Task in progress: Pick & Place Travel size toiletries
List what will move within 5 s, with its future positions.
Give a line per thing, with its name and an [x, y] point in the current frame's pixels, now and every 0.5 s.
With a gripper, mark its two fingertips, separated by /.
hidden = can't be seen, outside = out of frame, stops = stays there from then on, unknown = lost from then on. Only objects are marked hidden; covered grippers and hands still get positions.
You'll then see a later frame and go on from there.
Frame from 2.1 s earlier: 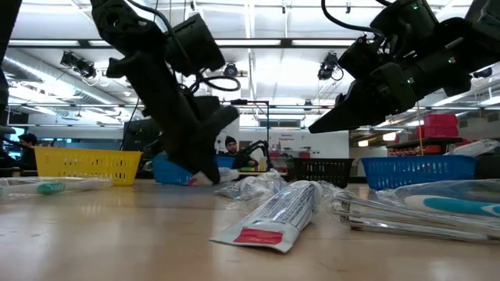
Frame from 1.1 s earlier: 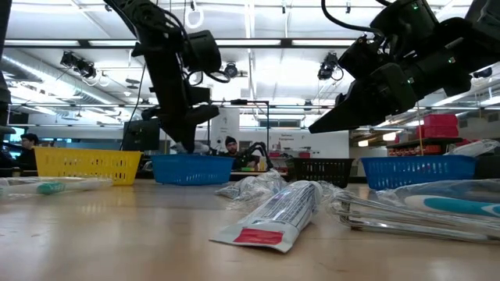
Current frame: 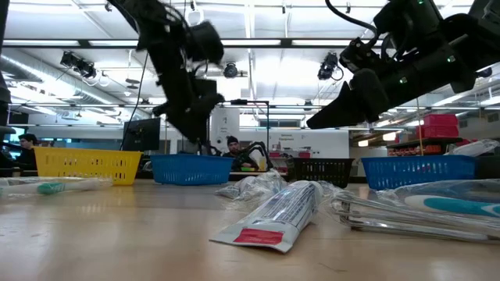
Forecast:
dark blue razor: hidden hidden hidden hidden hidden [370, 136] [316, 130] hidden hidden hidden hidden
robot's left gripper: [197, 143]/[206, 143] [229, 94]/[232, 93] [235, 97]/[238, 97] [224, 114]/[227, 114] [224, 114]/[227, 114] [225, 114]/[228, 114] [225, 114]/[228, 113] [225, 114]/[228, 113] [225, 114]/[228, 113] [231, 108]/[234, 107] [230, 109]/[234, 107]
robot's right gripper: [307, 124]/[310, 126] [322, 73]/[311, 85] [475, 165]/[447, 168] [498, 213]/[475, 206] [460, 191]/[456, 191] [327, 112]/[327, 111] [301, 141]/[303, 141] [304, 152]/[309, 152] [300, 149]/[304, 148] [306, 144]/[310, 146] [446, 185]/[440, 194]

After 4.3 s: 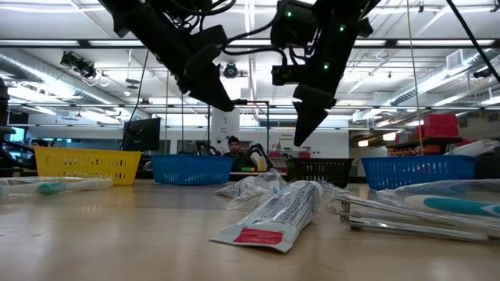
wrapped teal and white toothbrush: [457, 203] [457, 203] [457, 204] [457, 202] [458, 199] [458, 197] [455, 184] [448, 151] [442, 118] [440, 115] [442, 131]
robot's right gripper: [297, 145]/[299, 142] [390, 162]/[387, 171] [469, 216]/[454, 220] [421, 209]/[420, 209] [426, 168]/[426, 168] [429, 154]/[429, 155] [488, 178]/[489, 182] outside [433, 126]/[433, 126] [433, 121]/[433, 121] [439, 134]/[437, 131]

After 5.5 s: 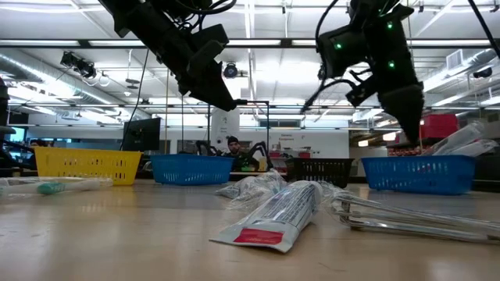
small clear toiletry packet: [330, 193] [330, 193] [330, 193] [330, 193] [330, 193] [330, 193] [330, 194] [324, 160] [317, 127] [306, 65] [302, 33]
robot's left gripper: [230, 109]/[234, 107] [231, 109]/[236, 106] [232, 107]/[237, 100] [230, 96]/[234, 87] [231, 93]/[236, 85] [231, 93]/[236, 86] [231, 93]/[236, 86] [230, 93]/[236, 86] [230, 93]/[236, 86] [247, 70]/[253, 62] [275, 51]/[284, 35]
robot's right gripper: [416, 142]/[416, 137] [333, 128]/[338, 129] [272, 114]/[273, 116] [294, 148]/[293, 147] [314, 133]/[320, 139] [324, 166]/[336, 170] [322, 175]/[333, 180] [318, 189]/[328, 192] [303, 168]/[306, 171] [283, 14]/[282, 20] [283, 12]/[281, 19]

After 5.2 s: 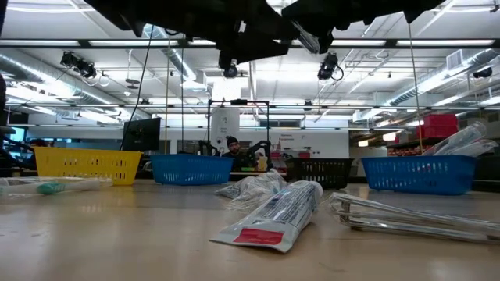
small clear toiletry packet: [302, 34] [291, 38] [290, 40] [276, 49] [201, 73] [103, 103] [85, 134] hidden hidden hidden hidden
robot's left gripper: [288, 49]/[299, 34] [298, 39]/[308, 19] [298, 43]/[304, 32] [296, 55]/[299, 51] [210, 88]/[213, 85] [74, 110]/[78, 112] [79, 152]/[83, 153] [87, 156]/[95, 158] [149, 123]/[156, 122] [244, 58]/[243, 49] [256, 160]/[248, 157]
robot's right gripper: [282, 15]/[281, 21] [270, 11]/[269, 18] [269, 11]/[267, 18] [271, 18]/[269, 29] [277, 36]/[277, 48] [278, 39]/[278, 51] stops

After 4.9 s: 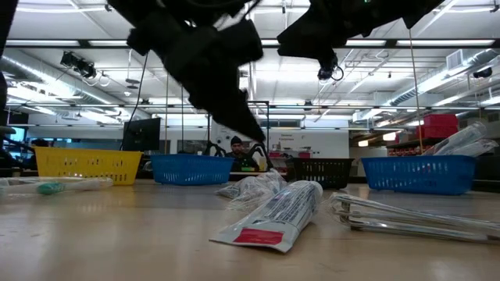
small white toothpaste tube: [237, 189] [237, 189] [246, 188] [235, 152] [200, 138] [195, 148] hidden hidden hidden hidden hidden
toothbrush in clear wrapper: [263, 190] [263, 190] [270, 190] [271, 190] [271, 190] [271, 190] [271, 190] [271, 190] [271, 190] [274, 190] [277, 190]
robot's left gripper: [262, 140]/[259, 135] [251, 191]/[232, 201] [249, 196]/[242, 201] [236, 154]/[235, 155] [195, 134]/[196, 135] [193, 151]/[194, 151] [191, 150]/[196, 153] [203, 111]/[208, 112] [210, 83]/[211, 80] [214, 104]/[214, 99] [213, 106]/[213, 102]
robot's right gripper: [278, 40]/[278, 52] [283, 50]/[284, 62] [283, 50]/[284, 62] [283, 51]/[284, 63] [284, 52]/[284, 63] [284, 52]/[284, 64] [284, 52]/[284, 64] [289, 61]/[289, 72] [292, 52]/[283, 64] [292, 152]/[274, 156] [296, 188]/[276, 183]

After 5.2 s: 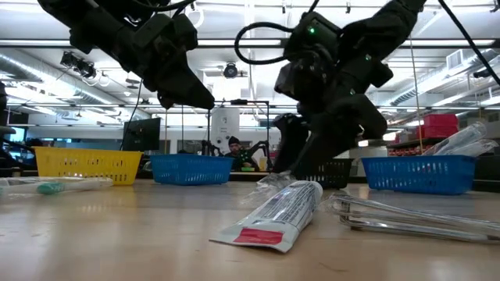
toothbrush in clear wrapper: [275, 189] [281, 189] [289, 184] [323, 153] [412, 114] [420, 124] [429, 135] [434, 141] stops
robot's left gripper: [213, 106]/[213, 102] [213, 107]/[213, 103] [213, 107]/[213, 103] [213, 107]/[213, 103] [213, 107]/[214, 103] [213, 107]/[214, 103] [213, 107]/[214, 103] [213, 108]/[215, 103] [221, 95]/[222, 90] [224, 90]/[226, 84] [224, 97]/[227, 91]
robot's right gripper: [294, 175]/[275, 172] [311, 190]/[292, 186] [321, 196]/[310, 194] [350, 138]/[342, 141] [458, 99]/[458, 99] [458, 126]/[459, 124] [433, 130]/[435, 129] [324, 71]/[321, 84] [338, 77]/[324, 95] [333, 56]/[312, 84] [379, 163]/[353, 172]

